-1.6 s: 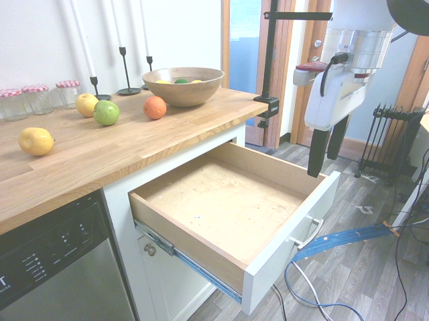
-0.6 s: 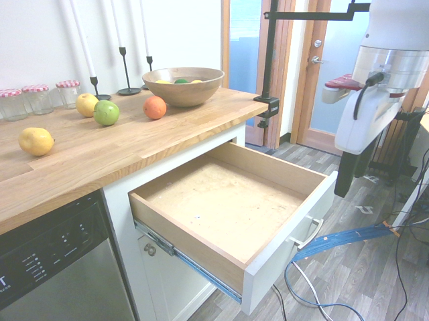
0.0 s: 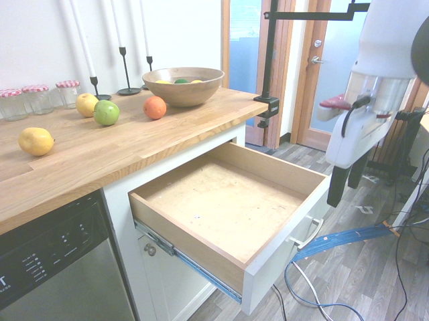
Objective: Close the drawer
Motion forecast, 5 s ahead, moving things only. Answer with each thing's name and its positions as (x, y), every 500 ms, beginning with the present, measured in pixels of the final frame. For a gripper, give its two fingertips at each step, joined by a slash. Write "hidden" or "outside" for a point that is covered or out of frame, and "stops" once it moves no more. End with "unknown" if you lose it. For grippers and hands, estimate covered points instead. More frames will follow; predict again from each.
wooden drawer with white front: (229, 214) (229, 214) (229, 214) (229, 214) (229, 214) (229, 214) (229, 214) (229, 214) (225, 212) (221, 210) (212, 206)
robot gripper with black fingers: (332, 205)/(353, 187) (329, 235)/(348, 216) (327, 265)/(344, 244) (327, 274)/(344, 254) (330, 271)/(344, 253) (333, 267)/(344, 254) (335, 263)/(338, 260) (333, 258)/(336, 256) (321, 252)/(324, 250) (309, 245)/(311, 243) (294, 238)/(297, 236)

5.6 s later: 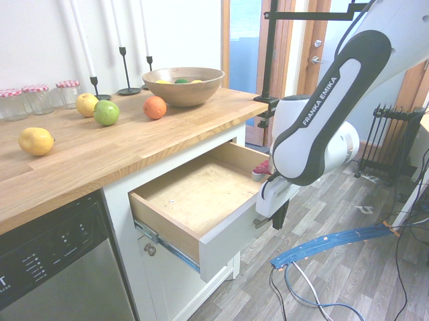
wooden drawer with white front: (200, 200) (189, 195) (179, 190) (171, 186) (166, 183) (162, 182) stops
robot gripper with black fingers: (276, 229)/(279, 227) (259, 218)/(262, 217) (244, 210)/(247, 208) (231, 206)/(234, 205) (220, 204)/(223, 203) (212, 203)/(215, 202) (210, 203)/(213, 202) (209, 201)/(213, 199) (207, 203)/(217, 197) (208, 204)/(224, 194) (209, 205)/(230, 192)

